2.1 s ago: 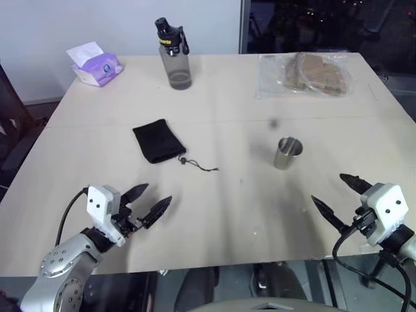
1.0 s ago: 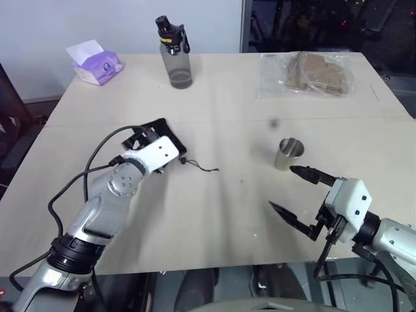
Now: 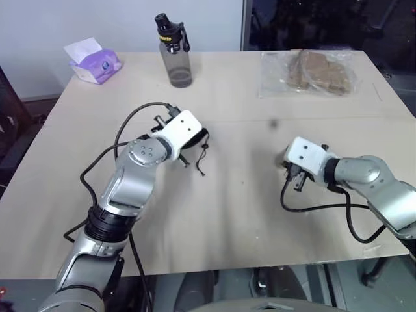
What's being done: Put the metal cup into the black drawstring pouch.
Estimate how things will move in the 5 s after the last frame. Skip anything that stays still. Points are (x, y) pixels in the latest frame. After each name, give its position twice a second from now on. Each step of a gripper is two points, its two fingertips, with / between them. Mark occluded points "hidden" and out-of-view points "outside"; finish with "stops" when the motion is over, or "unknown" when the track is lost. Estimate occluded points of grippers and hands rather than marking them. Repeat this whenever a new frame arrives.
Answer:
black drawstring pouch: (185, 137) (214, 137) (219, 138) (216, 135) (207, 144) (197, 150) (195, 140) (199, 127) (212, 123) (212, 132) (201, 130)
metal cup: (287, 153) (257, 134) (257, 138) (246, 145) (238, 144) (235, 145) (228, 148) (219, 153) hidden hidden hidden
left gripper: (192, 138)/(195, 140) (233, 138)/(233, 141) (246, 144)/(246, 147) (242, 137)/(242, 141) (232, 144)/(232, 147) (223, 149)/(223, 152) (220, 146)/(220, 150) (223, 140)/(223, 144) (238, 130)/(238, 134) (233, 131)/(233, 135) (221, 123)/(221, 126)
right gripper: (281, 162)/(292, 148) (247, 140)/(257, 132) (246, 142)/(256, 135) (238, 147)/(248, 141) (230, 149)/(240, 141) (229, 148)/(239, 142) (222, 153)/(232, 146) (213, 157)/(223, 148) (217, 142)/(227, 132) (213, 150)/(226, 134) (217, 155)/(230, 140)

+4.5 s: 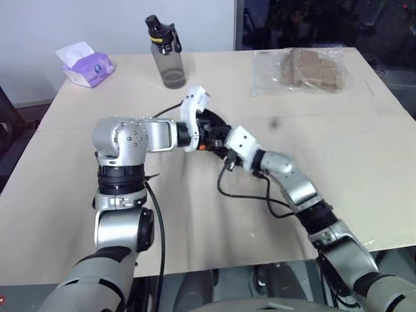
black drawstring pouch: (212, 132) (201, 130) (189, 127) (185, 137) (186, 147) (173, 146) (170, 141) (168, 140) (175, 144) (175, 142) (172, 134)
metal cup: hidden hidden (224, 144) (235, 143) (254, 141) (250, 145) (237, 147) stops
left gripper: (233, 131)/(233, 135) (221, 123)/(221, 126) (209, 114)/(209, 117) (203, 125)/(203, 128) (201, 136)/(201, 139) (191, 149)/(192, 154) (183, 144)/(189, 152) (170, 131)/(180, 142) (178, 134)/(188, 146) (186, 141)/(194, 152) (179, 134)/(182, 137)
right gripper: (213, 150)/(226, 134) (217, 155)/(230, 140) (220, 160)/(234, 145) (230, 158)/(244, 145) (247, 153)/(260, 142) (243, 157)/(256, 147) (233, 160)/(245, 150) stops

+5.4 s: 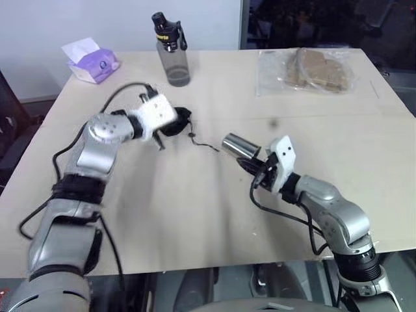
black drawstring pouch: (170, 122) (180, 125) (191, 129) (198, 132) (194, 130) (195, 117) (203, 92) (207, 109) (220, 138) (212, 133) (220, 136)
metal cup: (241, 147) (237, 144) (232, 141) (226, 141) (217, 146) (215, 139) (224, 116) hidden hidden (215, 136) hidden
left gripper: (179, 120)/(181, 123) (190, 124)/(191, 127) (201, 128)/(201, 131) (209, 131)/(209, 134) (213, 129)/(213, 132) (216, 135)/(216, 138) (222, 114)/(222, 118) (235, 117)/(235, 120) (235, 122)/(235, 125) (216, 117)/(216, 120) (232, 115)/(232, 122)
right gripper: (237, 159)/(249, 150) (232, 156)/(244, 147) (227, 153)/(239, 145) (222, 152)/(233, 144) (213, 157)/(224, 148) (208, 150)/(220, 141) (216, 123)/(228, 116) (210, 135)/(222, 122) (213, 147)/(227, 133) (230, 160)/(248, 137) (245, 149)/(258, 134)

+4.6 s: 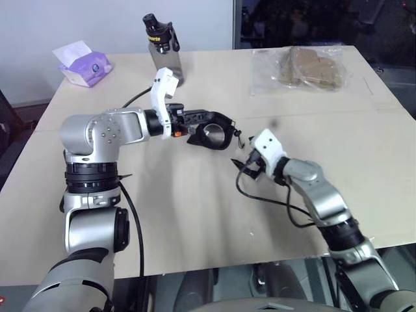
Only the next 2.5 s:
black drawstring pouch: (211, 131) (222, 138) (233, 145) (240, 150) (239, 154) (231, 154)
left gripper: (211, 114)/(211, 118) (238, 116)/(237, 124) (264, 117)/(263, 130) (280, 125)/(279, 135) (262, 146)/(264, 152) (235, 144)/(242, 155)
right gripper: (231, 159)/(249, 138) (248, 147)/(260, 133) (266, 134)/(272, 127) (287, 125)/(289, 123) (321, 129)/(325, 124) (306, 178)/(321, 167)

